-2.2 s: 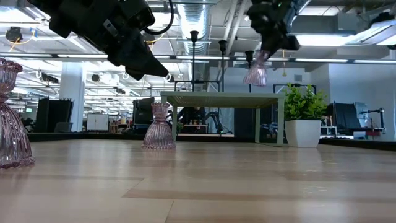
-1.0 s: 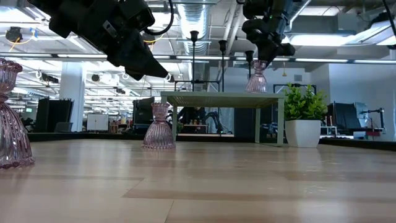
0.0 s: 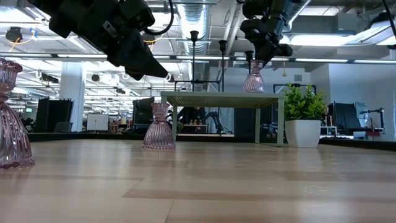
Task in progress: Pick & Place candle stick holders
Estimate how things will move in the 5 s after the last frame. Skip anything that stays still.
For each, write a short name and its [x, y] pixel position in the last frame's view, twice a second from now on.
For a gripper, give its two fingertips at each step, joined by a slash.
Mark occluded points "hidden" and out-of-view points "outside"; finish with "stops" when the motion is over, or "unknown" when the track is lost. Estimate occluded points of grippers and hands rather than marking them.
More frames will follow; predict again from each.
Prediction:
pink glass candlestick holder: [254, 76] [255, 77] [255, 78] [256, 78] [256, 79] [258, 79] [261, 79] [262, 79] [262, 79] [262, 79] [259, 79]
robot's right gripper: [256, 68]/[258, 69] [256, 68]/[258, 70] [256, 70]/[258, 71] [256, 72]/[258, 73] [255, 71]/[260, 74] [252, 64]/[257, 67] [269, 61]/[274, 64] [273, 48]/[276, 50] [276, 52]/[276, 52] [271, 74]/[271, 74] [261, 75]/[261, 75]

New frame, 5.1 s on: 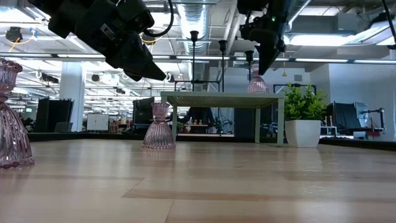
robot's left gripper: [163, 77]/[163, 77] [160, 81]/[160, 81] [132, 94]/[132, 94] [124, 97]/[124, 97] [128, 106]/[128, 106] [134, 112]/[134, 112] [136, 108]/[136, 108] [136, 108]/[136, 108] [137, 108]/[137, 108] [139, 115]/[139, 113] [147, 119]/[148, 117]
robot's right gripper: [260, 75]/[260, 75] [284, 65]/[284, 65] [279, 53]/[279, 53] [274, 68]/[274, 68] [277, 69]/[277, 69] [286, 63]/[286, 63] [289, 76]/[289, 76] [297, 60]/[297, 60] stops

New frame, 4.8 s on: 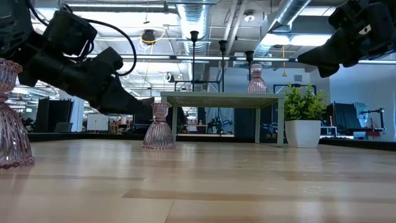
pink glass candlestick holder: [159, 126] [159, 126] [159, 126] [159, 126] [166, 113] [197, 66] [213, 58] [219, 71] [221, 77] stops
robot's left gripper: [144, 113]/[145, 110] [161, 123]/[164, 123] [166, 122]/[170, 121] [166, 122]/[169, 122] [174, 108]/[177, 105] [204, 55]/[208, 51] [214, 50]/[217, 46] [223, 70]/[227, 67] [224, 74]/[229, 72] [225, 74]/[231, 71] [225, 72]/[231, 69]
robot's right gripper: [298, 59]/[298, 59] [298, 59]/[298, 59] [299, 64]/[299, 64] [299, 65]/[299, 65] [300, 68]/[300, 68] stops

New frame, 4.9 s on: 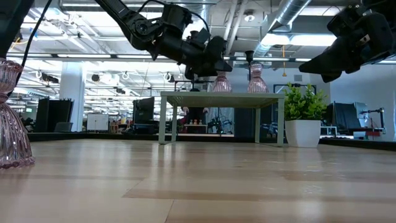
pink glass candlestick holder: [5, 115] [5, 115] [5, 115] [5, 115] [5, 115] [5, 115] [5, 115] [5, 115] [5, 115] [11, 116] [39, 118]
robot's left gripper: [224, 73]/[231, 70] [224, 72]/[230, 68] [226, 71]/[232, 67] [226, 70]/[232, 66] [225, 61]/[234, 55] [224, 38]/[229, 31] [163, 9]/[162, 7] [100, 13]/[99, 13] outside outside outside

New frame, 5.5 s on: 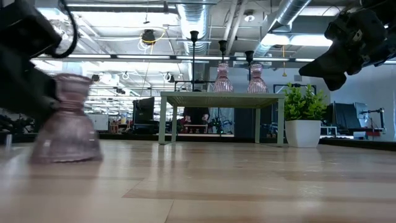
pink glass candlestick holder: [68, 120] [131, 123] [141, 124] [152, 125] [162, 126] [162, 126] [162, 126] [162, 126] [162, 114] [163, 95] [176, 57]
robot's left gripper: [38, 110]/[38, 110] [119, 95]/[119, 95] [151, 91]/[151, 91] [130, 106]/[130, 106] [142, 109]/[140, 109] [149, 106]/[144, 103] [170, 112]/[167, 107] [176, 119]/[175, 116] [176, 118]/[175, 117] [178, 97]/[177, 92] [187, 42]/[188, 36]

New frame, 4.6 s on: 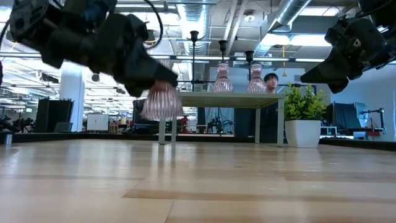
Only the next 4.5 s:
pink glass candlestick holder: [163, 91] [181, 49] [184, 57] [189, 75] [190, 78] stops
robot's left gripper: [177, 85]/[176, 79] [192, 36]/[193, 31] [188, 51]/[192, 47] [195, 76]/[199, 73] [195, 76]/[199, 72] [196, 78]/[200, 74] [196, 77]/[200, 74] [196, 74]/[202, 69] [200, 50]/[206, 42] [192, 33]/[193, 29]

